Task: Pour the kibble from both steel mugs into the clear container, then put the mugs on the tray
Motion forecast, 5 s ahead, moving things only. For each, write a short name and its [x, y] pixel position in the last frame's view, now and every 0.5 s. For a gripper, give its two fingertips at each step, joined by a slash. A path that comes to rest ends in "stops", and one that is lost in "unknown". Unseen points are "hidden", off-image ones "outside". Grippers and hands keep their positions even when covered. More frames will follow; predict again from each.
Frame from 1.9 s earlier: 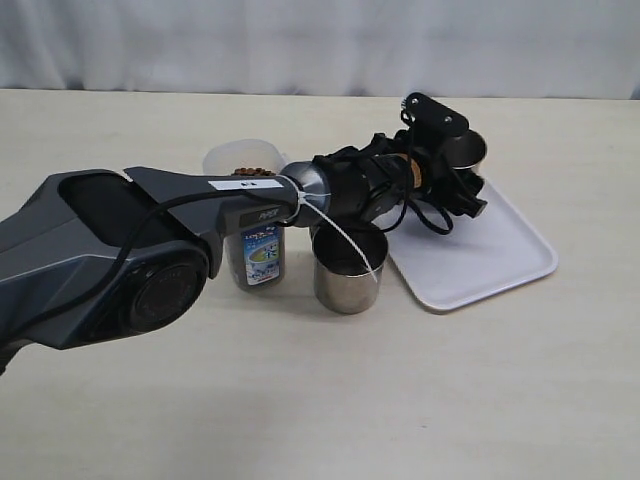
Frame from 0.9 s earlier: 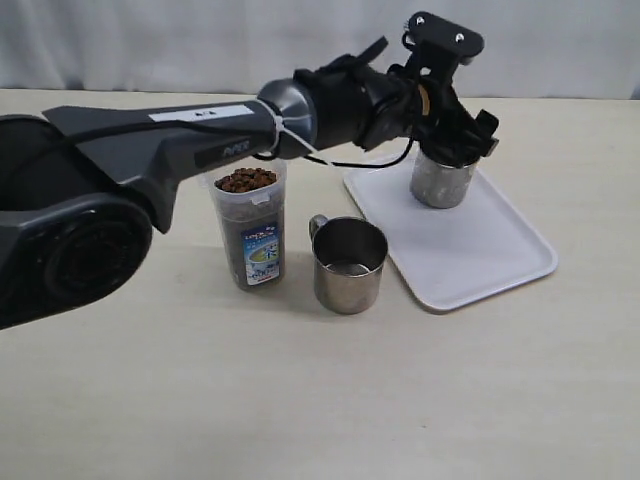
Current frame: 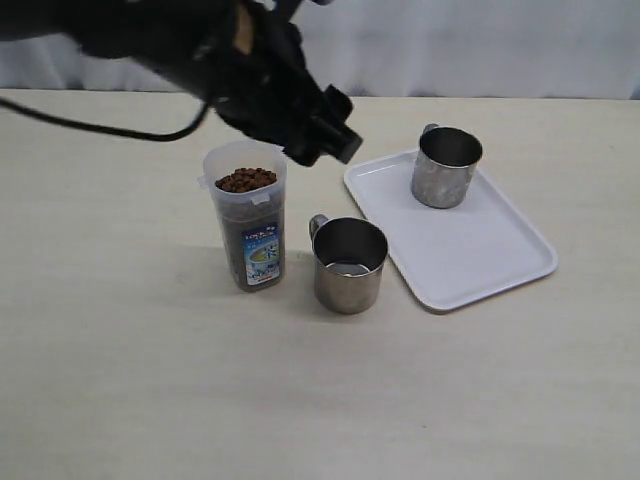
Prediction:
robot's left gripper: [287, 103]/[336, 135] [137, 196]/[138, 196] outside outside outside outside outside outside outside outside outside

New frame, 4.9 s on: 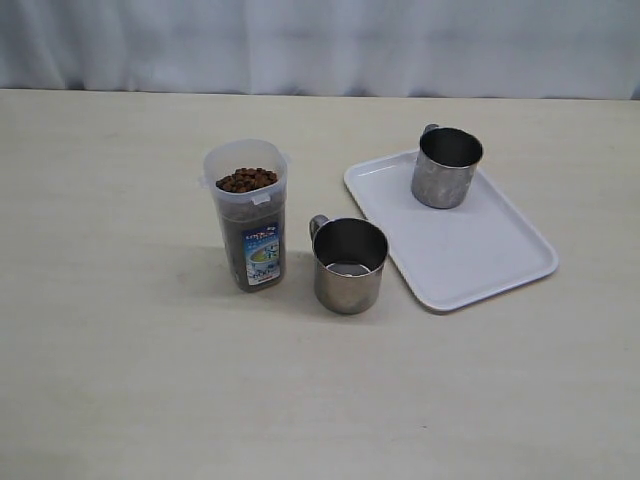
robot's right gripper: outside outside outside outside [433, 253]/[493, 216] [338, 277]/[373, 227] [337, 268]/[373, 226] [335, 258]/[372, 218] [326, 269]/[360, 229] [323, 268]/[357, 230] [321, 270]/[355, 231]

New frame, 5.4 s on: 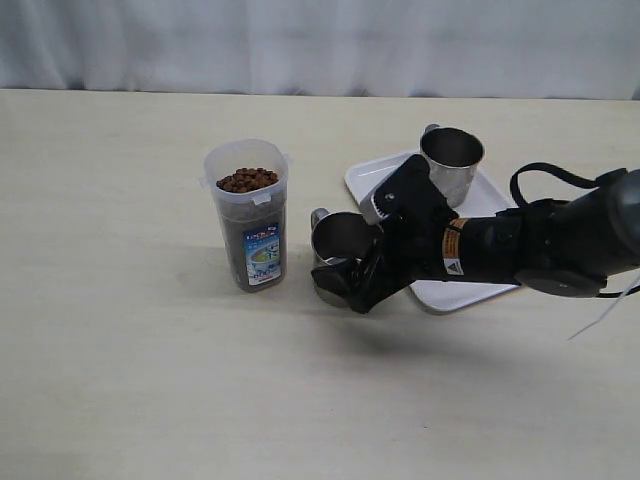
steel mug: [347, 258] [346, 259] [391, 252] [435, 245] [455, 242] stops
robot's right gripper: [321, 269]/[355, 232] [323, 267]/[354, 234] [329, 258]/[361, 224] [434, 219]/[474, 194] [429, 244]/[471, 215] [442, 213]/[491, 191] [559, 239]/[564, 238] outside outside outside outside

